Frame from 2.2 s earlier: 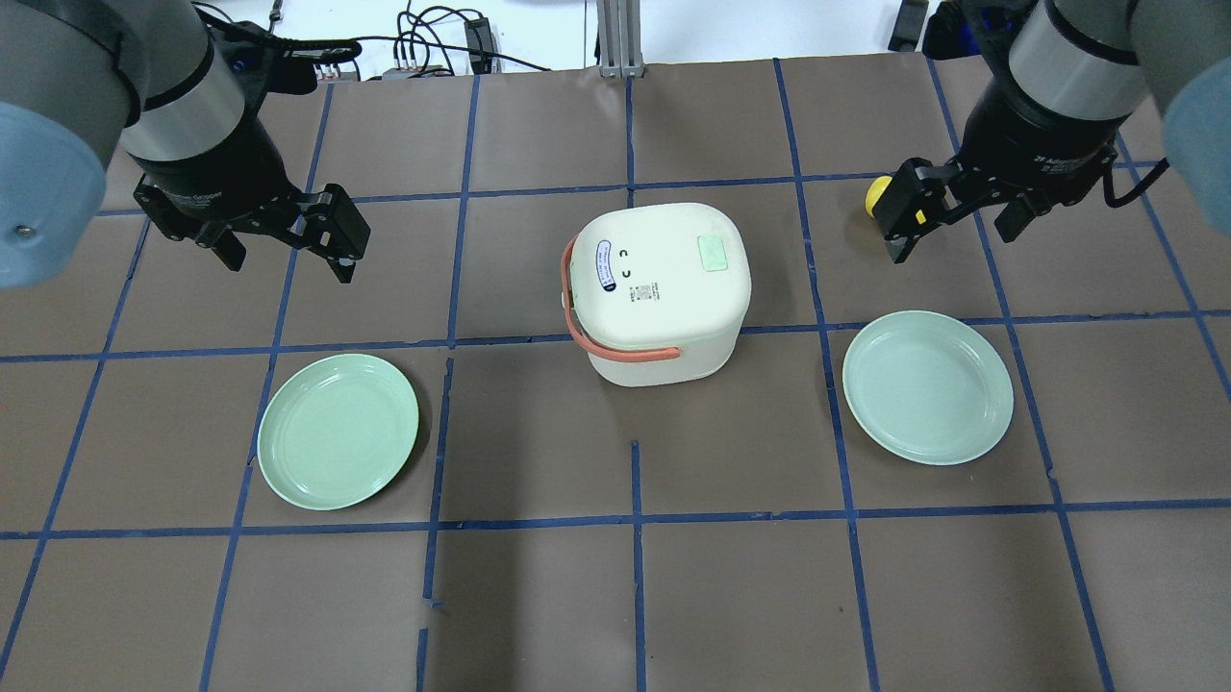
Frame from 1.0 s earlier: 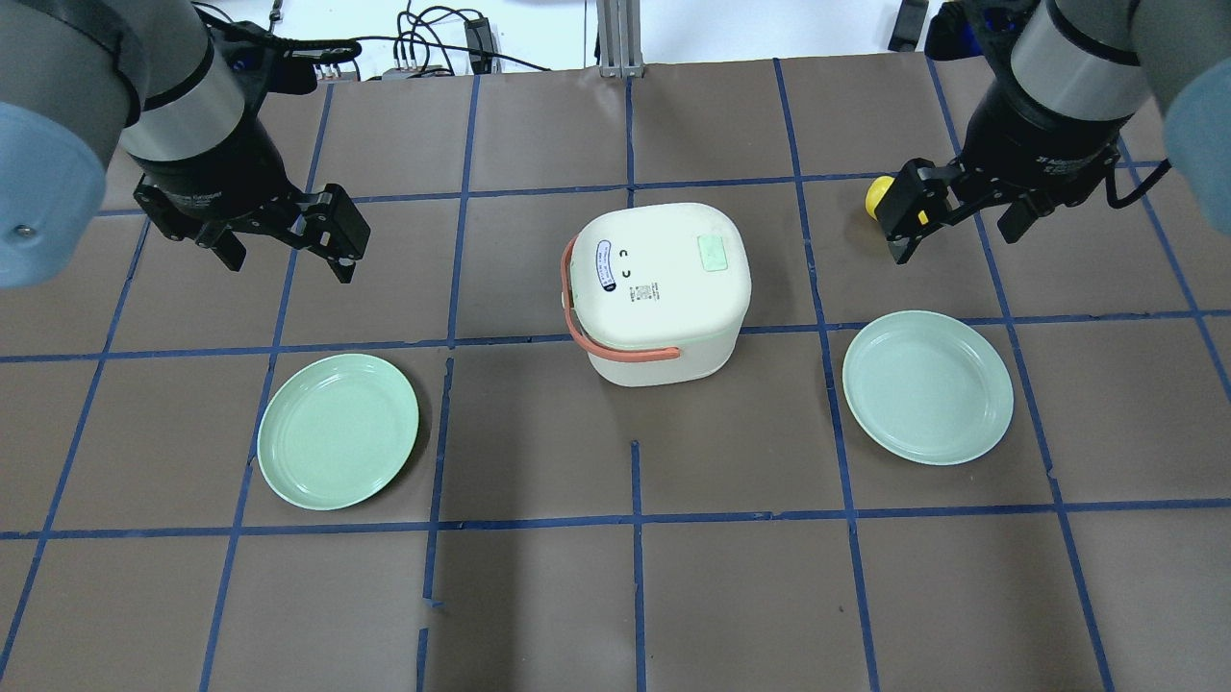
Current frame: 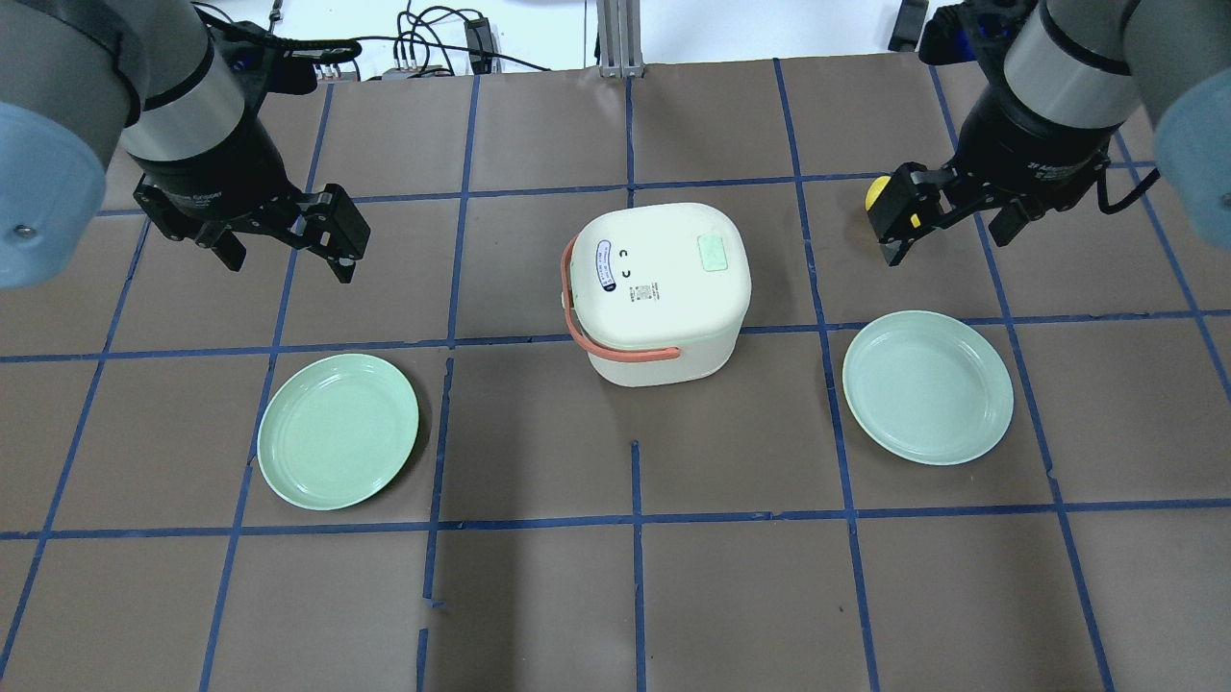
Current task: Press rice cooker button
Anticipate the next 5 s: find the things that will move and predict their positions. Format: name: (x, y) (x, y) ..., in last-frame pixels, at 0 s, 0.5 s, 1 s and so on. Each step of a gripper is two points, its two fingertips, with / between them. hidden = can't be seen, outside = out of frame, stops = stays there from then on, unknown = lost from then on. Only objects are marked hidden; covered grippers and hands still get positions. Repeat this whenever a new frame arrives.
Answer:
robot's right gripper: (892, 255)/(993, 237) (897, 247)/(999, 228) (904, 232)/(1007, 211) (893, 233)/(994, 214) (859, 246)/(953, 233) (867, 232)/(963, 217) (898, 263)/(997, 244) (896, 247)/(997, 228) (904, 217)/(956, 210) (905, 193)/(905, 193) (834, 200)/(835, 200)

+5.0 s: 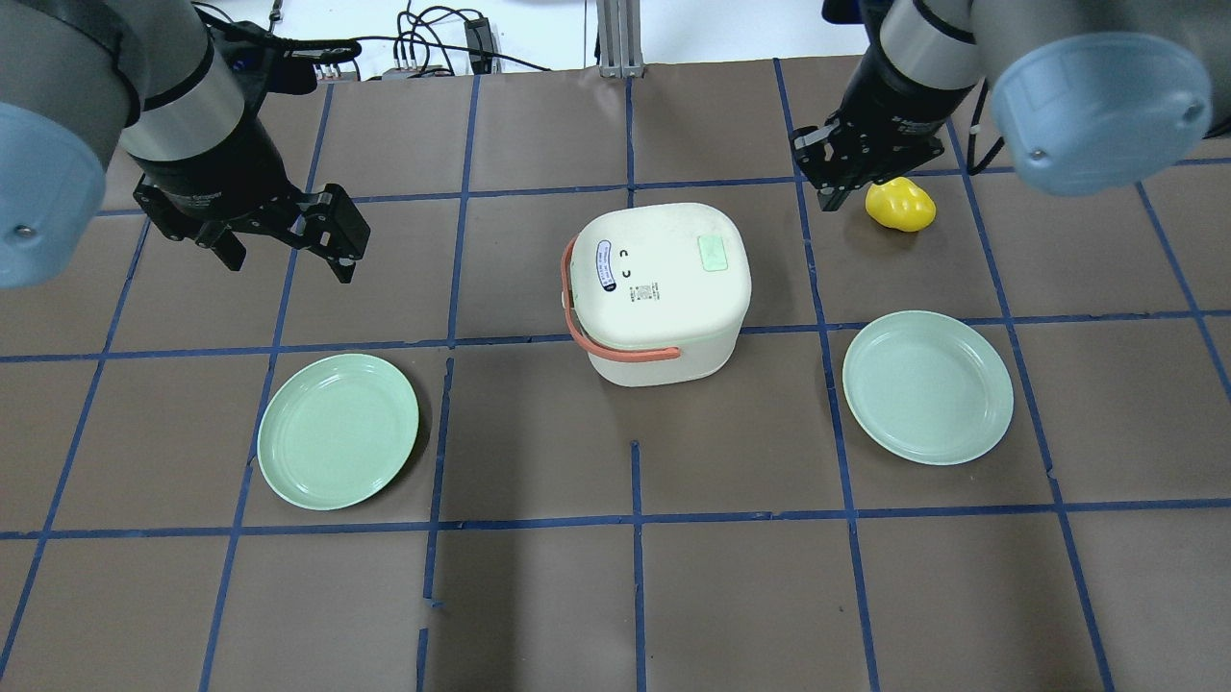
robot's right gripper: (826, 201)/(826, 201) (777, 212)/(778, 212) (756, 221)/(756, 221) (732, 234)/(733, 234) (727, 244)/(727, 244) (722, 248)/(723, 248) (719, 251)/(720, 251) (718, 258)/(719, 258) (719, 252)/(719, 252) (717, 234)/(724, 233) (711, 185)/(772, 177)

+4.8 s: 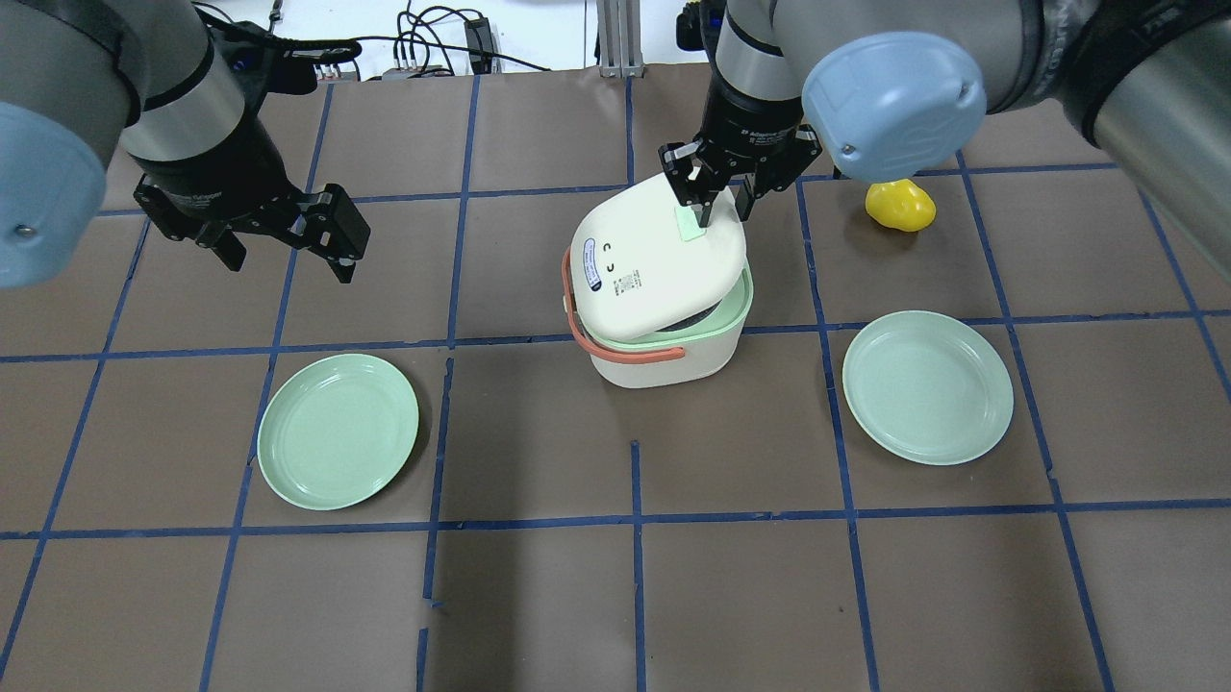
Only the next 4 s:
robot's right gripper: (708, 217)/(739, 213) (742, 138)/(835, 128) (815, 109)/(911, 98) (855, 128)/(953, 115) (865, 159)/(963, 142) (868, 170)/(967, 152) (876, 196)/(975, 177) stops

